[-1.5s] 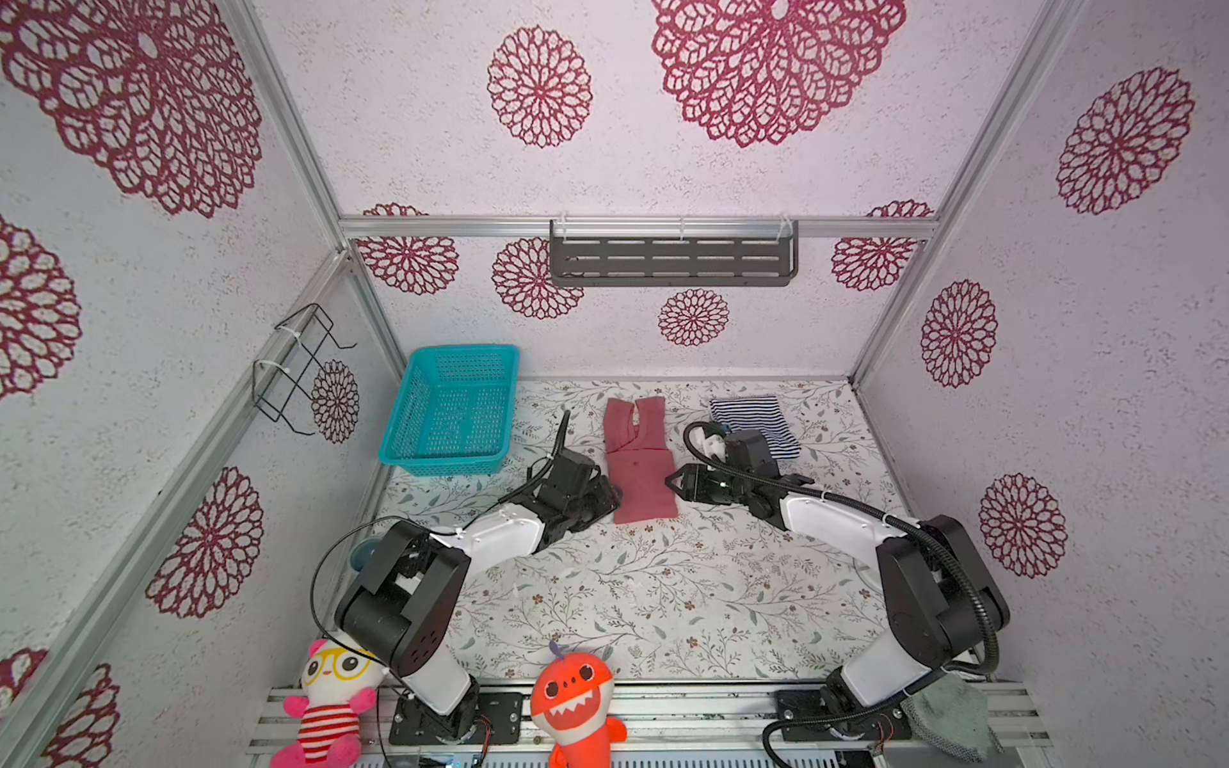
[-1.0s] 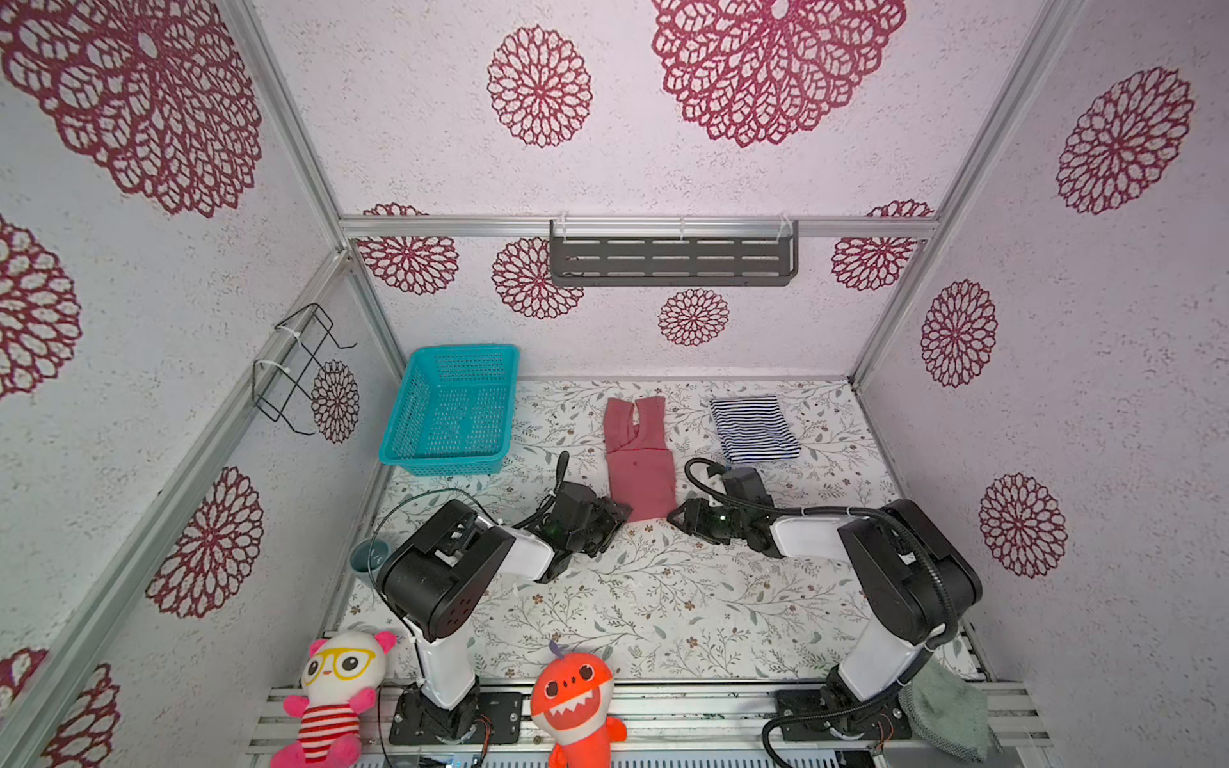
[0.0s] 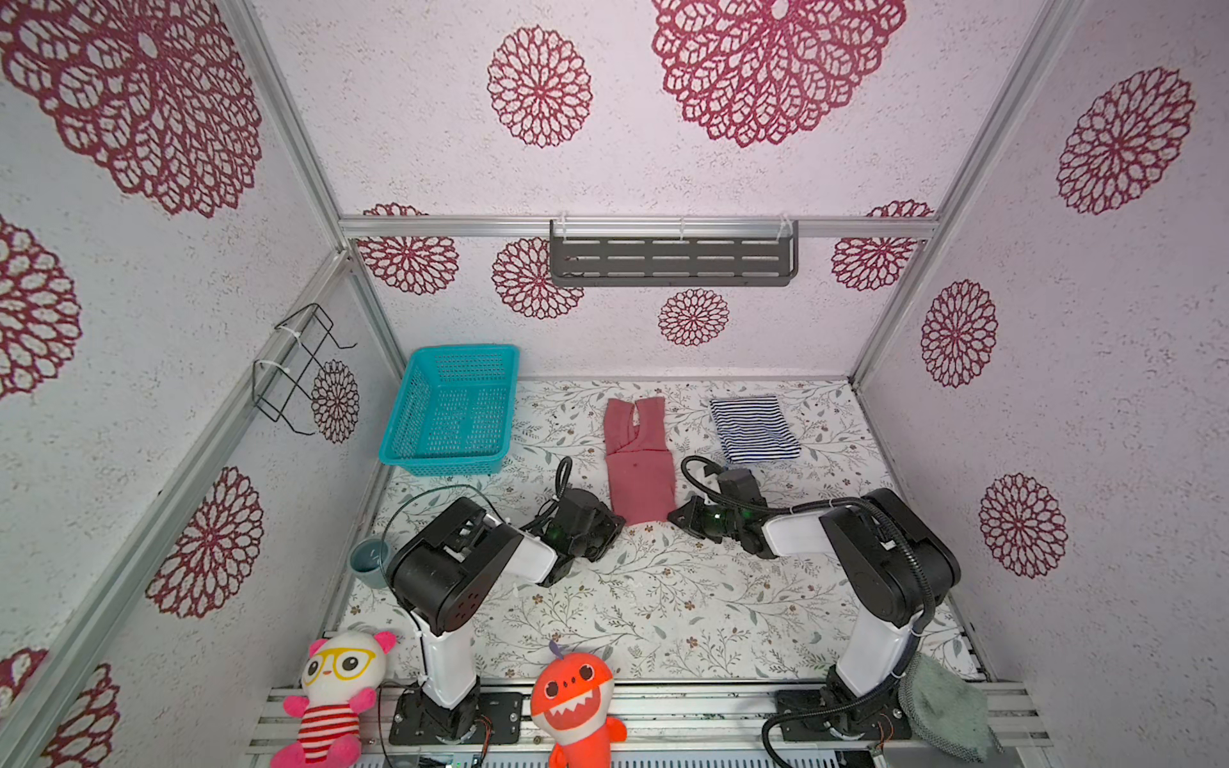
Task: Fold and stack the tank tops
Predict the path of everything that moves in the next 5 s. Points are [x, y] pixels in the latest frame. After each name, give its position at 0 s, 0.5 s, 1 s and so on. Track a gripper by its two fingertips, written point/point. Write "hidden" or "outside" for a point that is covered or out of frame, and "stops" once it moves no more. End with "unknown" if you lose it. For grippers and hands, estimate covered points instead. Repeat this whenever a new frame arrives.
robot's left gripper: [622, 522]/[622, 522] [618, 528]/[619, 527] [618, 502]/[619, 501] [617, 462]/[617, 462] [629, 433]/[630, 433] [611, 422]/[631, 415] [615, 460]/[636, 454] [595, 464]/[619, 457] [616, 475]/[633, 469] [590, 463]/[616, 457] [594, 470]/[624, 469]
robot's right gripper: [669, 518]/[670, 518] [665, 531]/[667, 531] [669, 529]/[670, 529] [671, 493]/[672, 493] [678, 461]/[679, 462] [689, 440]/[708, 442] [658, 467]/[666, 467] [671, 463]/[681, 462] [655, 492]/[663, 493] [679, 469]/[701, 474] [661, 471]/[682, 484]

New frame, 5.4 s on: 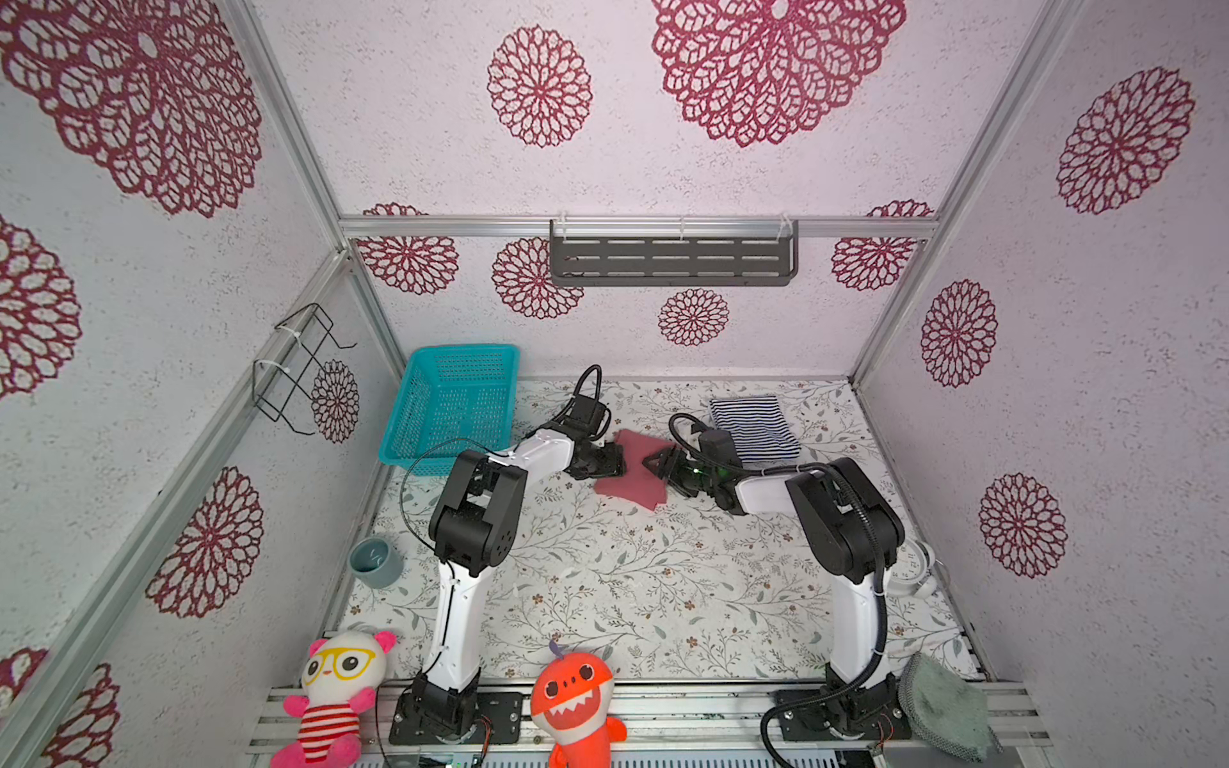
red tank top: [636, 468] [636, 463] [646, 441] [692, 407] [744, 410] [763, 414] [754, 420] stops
robot's left gripper: [600, 471]/[625, 469] [619, 467]/[620, 467] [629, 442]/[630, 441] [680, 392]/[682, 392] [733, 398]/[734, 398] [749, 415]/[750, 415] [740, 422]/[741, 422] [719, 428]/[739, 423] [661, 381]/[697, 379] [533, 428]/[582, 424] [443, 485]/[493, 475]
robot's right gripper: [644, 462]/[660, 474] [646, 464]/[647, 465] [655, 441]/[656, 442] [700, 405]/[702, 406] [750, 409]/[751, 410] [778, 410]/[780, 410] [765, 417]/[767, 417] [769, 403]/[789, 407] [752, 392]/[773, 394] [756, 405]/[795, 410] [783, 487]/[831, 492]

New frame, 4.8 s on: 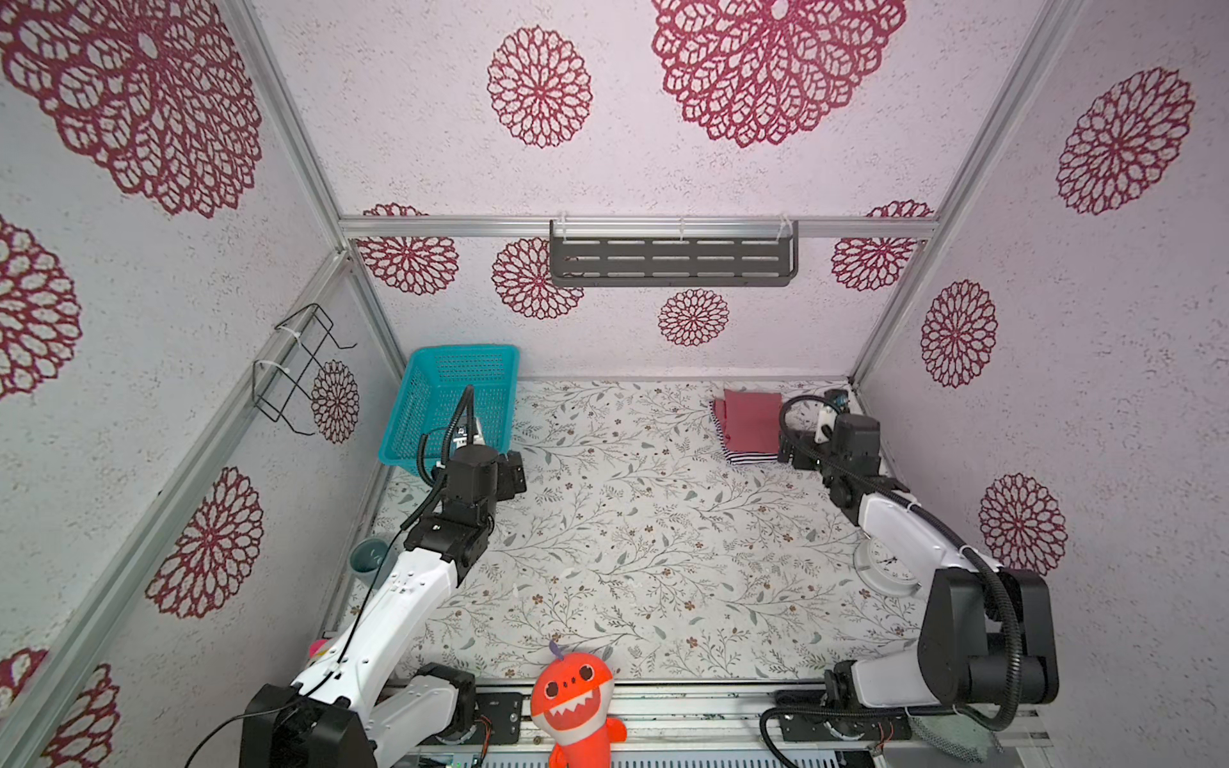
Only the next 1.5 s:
robot's left gripper: [458, 462]/[510, 454] [429, 479]/[478, 467] stops
robot's right gripper: [782, 433]/[830, 437] [787, 496]/[836, 501] [787, 485]/[837, 490] [794, 486]/[844, 493]

